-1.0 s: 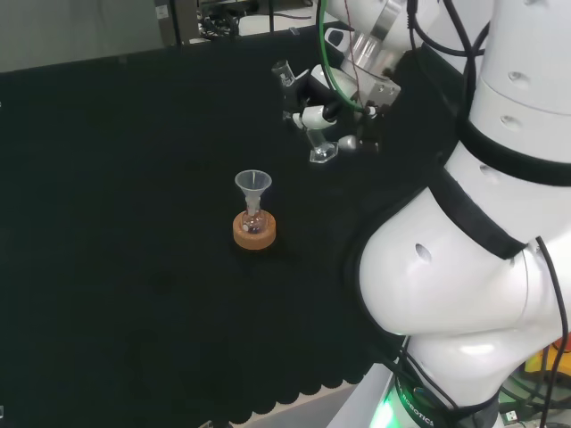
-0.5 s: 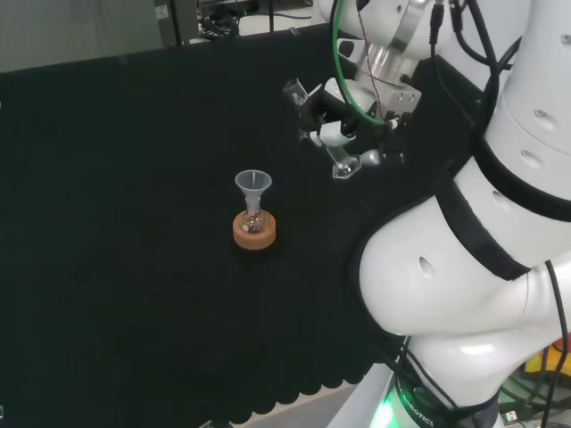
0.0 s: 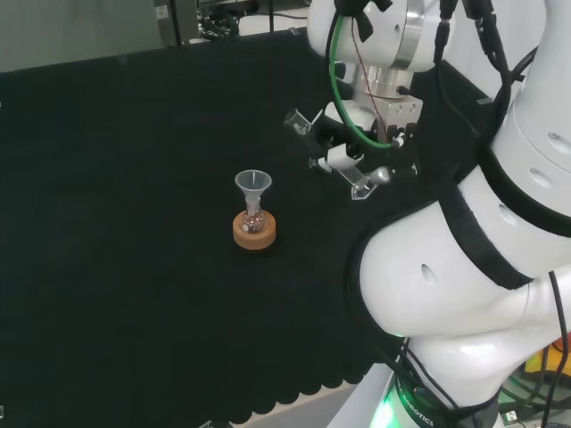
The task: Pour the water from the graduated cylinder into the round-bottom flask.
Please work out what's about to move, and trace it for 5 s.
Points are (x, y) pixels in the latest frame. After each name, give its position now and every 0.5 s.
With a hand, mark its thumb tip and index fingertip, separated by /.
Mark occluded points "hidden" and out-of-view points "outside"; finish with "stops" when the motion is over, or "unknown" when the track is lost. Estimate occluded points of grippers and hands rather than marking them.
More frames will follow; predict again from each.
clear graduated cylinder: (327, 152) (328, 171) (323, 177) (316, 174) (308, 165) (305, 155) (314, 173) (321, 175) (320, 170) stops
black and white robot hand: (314, 163)/(312, 139) (317, 184)/(313, 157) (312, 190)/(307, 163) (306, 188)/(298, 160) (299, 181)/(290, 153) (297, 171)/(288, 144) (305, 191)/(296, 164) (312, 192)/(302, 167) (311, 187)/(301, 162) stops

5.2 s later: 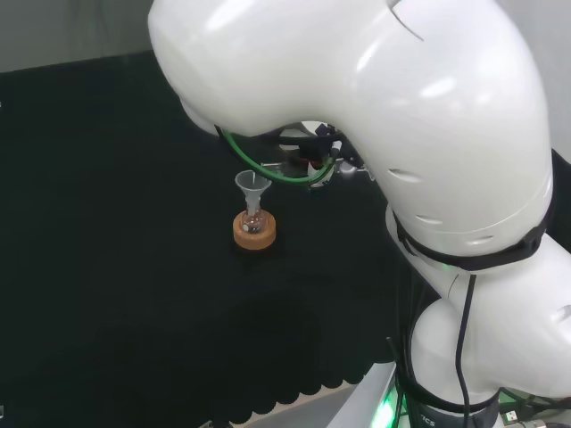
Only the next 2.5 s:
robot's hand: (317, 181) (317, 178) (316, 174) (316, 172) (307, 173) (303, 174)

